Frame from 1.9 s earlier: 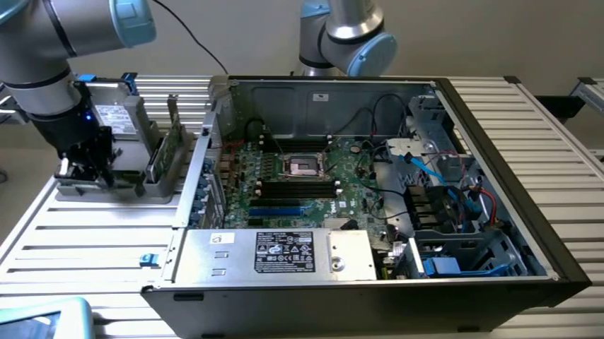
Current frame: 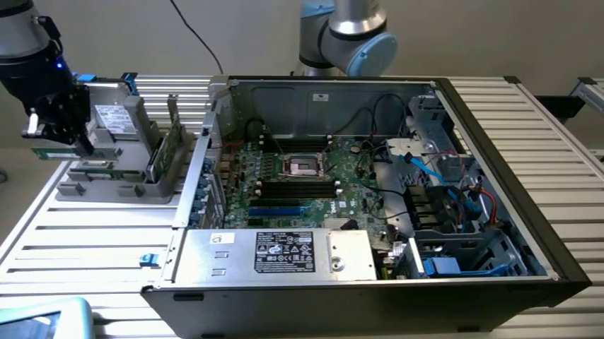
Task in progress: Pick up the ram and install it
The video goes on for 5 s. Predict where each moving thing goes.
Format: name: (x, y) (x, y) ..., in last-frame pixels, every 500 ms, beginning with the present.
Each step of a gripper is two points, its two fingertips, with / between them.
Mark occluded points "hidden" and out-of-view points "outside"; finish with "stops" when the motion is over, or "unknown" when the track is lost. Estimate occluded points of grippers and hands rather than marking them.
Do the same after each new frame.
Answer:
green RAM stick: (76, 153) (77, 146) (78, 138) (79, 130) (82, 122) (89, 114) (96, 105) (106, 100) (120, 99) (135, 99) (151, 98)
black robot gripper: (89, 153)/(92, 149) (90, 146)/(93, 141) (91, 138)/(94, 133) (92, 130)/(95, 125) (95, 122)/(98, 117) (102, 114)/(105, 109) (109, 105)/(112, 101) (121, 100)/(123, 95) (134, 99)/(136, 94) (149, 98)/(151, 93) (165, 98)/(166, 93)

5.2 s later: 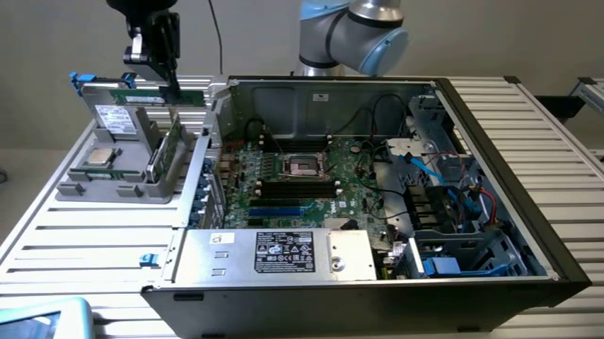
green RAM stick: (157, 98) (171, 97) (186, 97) (202, 98) (218, 98) (234, 98) (250, 98) (267, 100) (282, 103) (284, 107) (288, 110)
black robot gripper: (171, 97)/(173, 92) (185, 97)/(187, 92) (200, 97)/(202, 92) (215, 97)/(217, 92) (231, 97)/(233, 92) (247, 97)/(248, 92) (263, 98)/(264, 93) (280, 100)/(281, 95) (296, 103)/(296, 98) (298, 107)/(298, 102) (302, 110)/(302, 106)

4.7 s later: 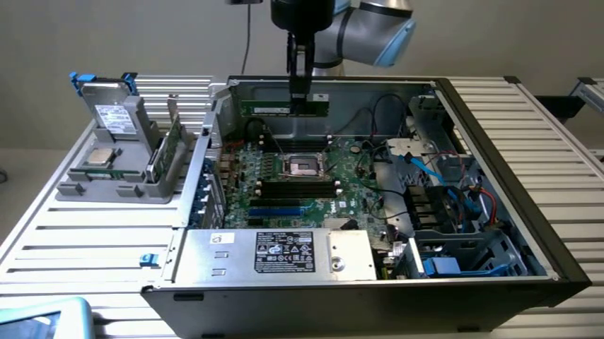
green RAM stick: (284, 108) (291, 112) (294, 114) (294, 115) (294, 115) (294, 117) (294, 121) (294, 125) (295, 129) (296, 133) (297, 138)
black robot gripper: (298, 108)/(298, 104) (305, 112)/(305, 107) (309, 114)/(309, 109) (309, 114)/(309, 110) (309, 115)/(309, 110) (309, 116)/(309, 111) (309, 120)/(309, 115) (309, 124)/(309, 120) (309, 129)/(309, 124) (309, 133)/(309, 128) (310, 137)/(310, 133)

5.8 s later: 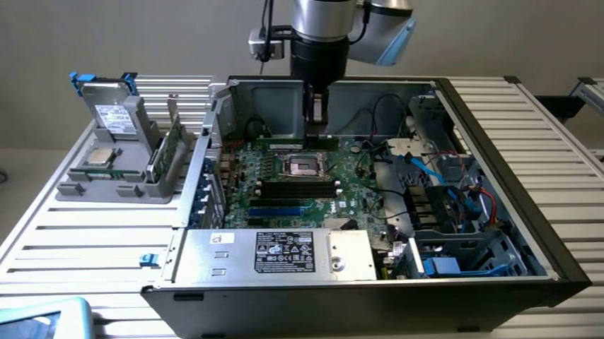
green RAM stick: (298, 145) (299, 149) (299, 152) (300, 156) (300, 159) (300, 163) (299, 168) (299, 171) stops
black robot gripper: (311, 144)/(311, 139) (312, 148)/(312, 143) (312, 152)/(312, 147) (312, 156)/(312, 151) (312, 159)/(312, 155) (312, 163)/(312, 158) (312, 167)/(312, 162) (312, 171)/(312, 166) stops

